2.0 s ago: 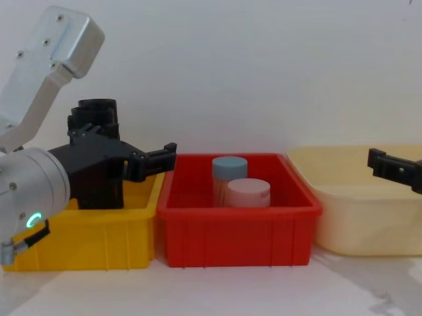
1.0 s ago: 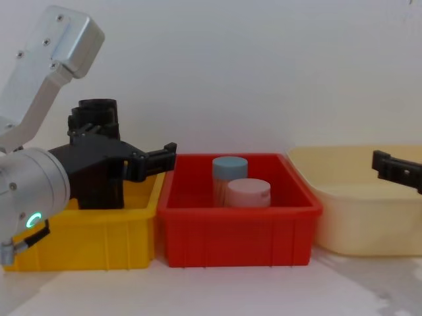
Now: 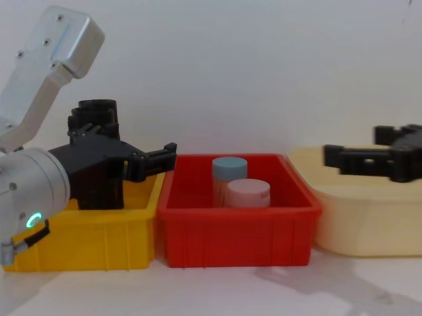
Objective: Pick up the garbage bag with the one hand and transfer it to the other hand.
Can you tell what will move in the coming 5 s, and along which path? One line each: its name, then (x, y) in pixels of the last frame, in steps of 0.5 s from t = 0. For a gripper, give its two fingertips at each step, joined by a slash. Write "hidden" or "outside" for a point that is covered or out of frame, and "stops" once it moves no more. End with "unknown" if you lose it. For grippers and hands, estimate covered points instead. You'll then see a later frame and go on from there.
pink-lidded toothpick jar: (248, 215) (248, 215) (248, 215) (248, 215) (248, 215) (247, 213) (249, 212) (291, 160) (334, 109) (377, 74) (391, 132)
robot's right gripper: (329, 155)/(376, 133) (266, 155)/(310, 131) (244, 173)/(286, 146) (236, 196)/(274, 164) (228, 203)/(264, 171) (225, 200)/(257, 173) (228, 196)/(252, 175) (243, 148)/(269, 129) (298, 57)/(327, 41) (359, 49)/(390, 33) (371, 111)/(399, 95)

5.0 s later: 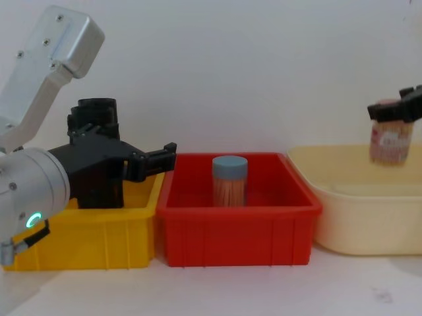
pink-lidded toothpick jar: (391, 132) (399, 195) stops
black garbage bag roll: (96, 172) (96, 172) (96, 172) (96, 172) (96, 172) (96, 172) (96, 172) (97, 172) (103, 158) (132, 95) (169, 54)
robot's left gripper: (120, 124)/(176, 145) (120, 124)/(176, 145) (125, 118)/(179, 138) (104, 124)/(161, 141) (52, 124)/(111, 138) (50, 124)/(103, 135) (80, 134)/(125, 141) (100, 139)/(129, 142) (107, 135)/(126, 137) (124, 62)/(140, 63) (172, 6)/(188, 5)
robot's right gripper: (371, 111)/(399, 95) (369, 139)/(408, 114) (370, 146)/(410, 121) stops

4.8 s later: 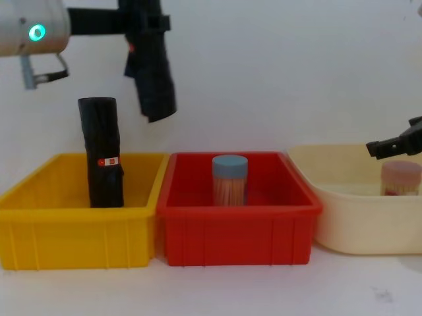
black garbage bag roll: (149, 57) (198, 51) (223, 63) (231, 70) (234, 73) (235, 74) (235, 74) (235, 74) (235, 74) (235, 74) (231, 73)
robot's left gripper: (150, 19)/(167, 18) (201, 10)/(217, 8) (229, 34)/(244, 32) (237, 41)/(252, 39) (240, 44)/(254, 42) stops
robot's right gripper: (370, 149)/(410, 123) (370, 149)/(410, 123) (370, 149)/(410, 123) (360, 137)/(399, 111) (320, 119)/(356, 96) (282, 129)/(317, 111) (257, 122)/(293, 108) (235, 112)/(270, 98) (219, 112)/(254, 100) (206, 113)/(240, 102) (208, 111)/(229, 105)

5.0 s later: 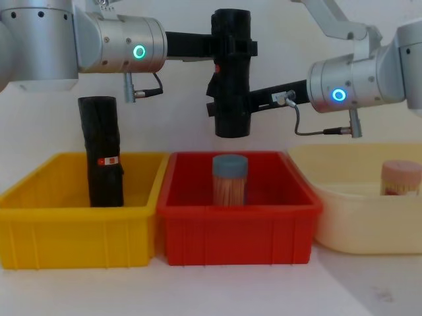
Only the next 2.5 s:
black garbage bag roll: (231, 73) (241, 72) (297, 103) (346, 135) (361, 160) (361, 160)
robot's left gripper: (240, 44)/(256, 43) (233, 45)/(265, 41) (229, 46)/(269, 41) stops
robot's right gripper: (208, 111)/(229, 105) (219, 109)/(239, 103) (270, 107)/(290, 101) (328, 124)/(357, 112) (345, 138)/(383, 118) (352, 129)/(391, 110)

